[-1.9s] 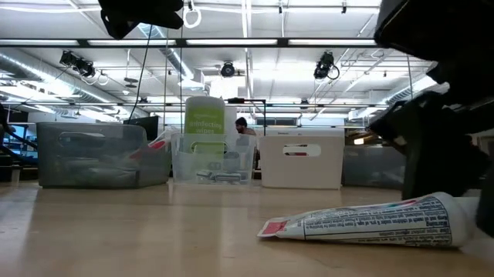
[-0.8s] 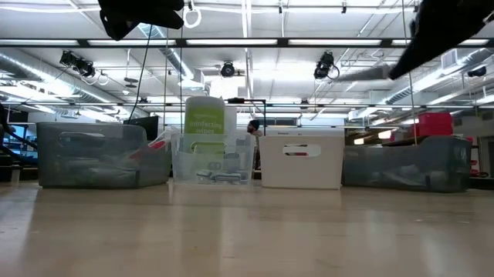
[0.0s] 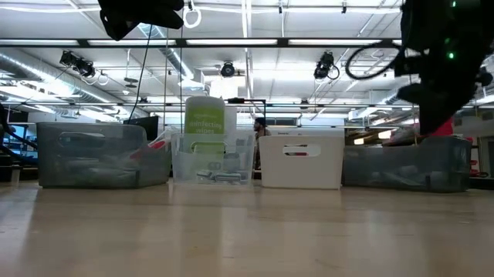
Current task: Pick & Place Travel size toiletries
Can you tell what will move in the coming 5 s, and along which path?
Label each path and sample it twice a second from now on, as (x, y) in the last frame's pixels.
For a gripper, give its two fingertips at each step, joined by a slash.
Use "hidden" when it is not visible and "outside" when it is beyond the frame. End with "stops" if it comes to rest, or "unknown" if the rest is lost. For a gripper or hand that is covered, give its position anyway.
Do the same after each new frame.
white toothpaste tube: (408, 136) (405, 152) (402, 168) (400, 177) stops
robot's left gripper: (182, 23)/(182, 5) (167, 32)/(166, 12) outside/(10, 98) outside outside outside (162, 69)/(166, 62) (251, 75)/(254, 72) (279, 123)/(283, 121) (280, 127)/(289, 122) (274, 81)/(275, 79)
robot's right gripper: (424, 133)/(429, 130) (415, 145)/(425, 140) (356, 107)/(367, 104) (349, 111)/(357, 107) (330, 106)/(340, 105) (331, 107)/(339, 106) (323, 101)/(332, 102) (342, 100)/(338, 108) (350, 111)/(347, 118) (350, 110)/(346, 117) (338, 103)/(335, 110)

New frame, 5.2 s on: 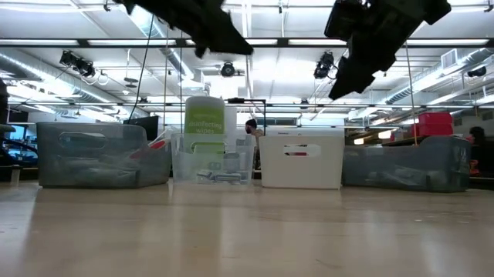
robot's left gripper: (254, 56)/(254, 56) (205, 36)/(205, 36) (173, 3)/(173, 3) outside outside outside (122, 16)/(121, 15) (129, 33)/(128, 32) (127, 32)/(127, 31) (128, 35)/(127, 34) (128, 36)/(128, 35)
robot's right gripper: (334, 92)/(331, 98) (320, 48)/(320, 48) outside outside outside outside outside (429, 7)/(429, 7) (416, 40)/(416, 40) (399, 53)/(399, 53) (399, 53)/(399, 53)

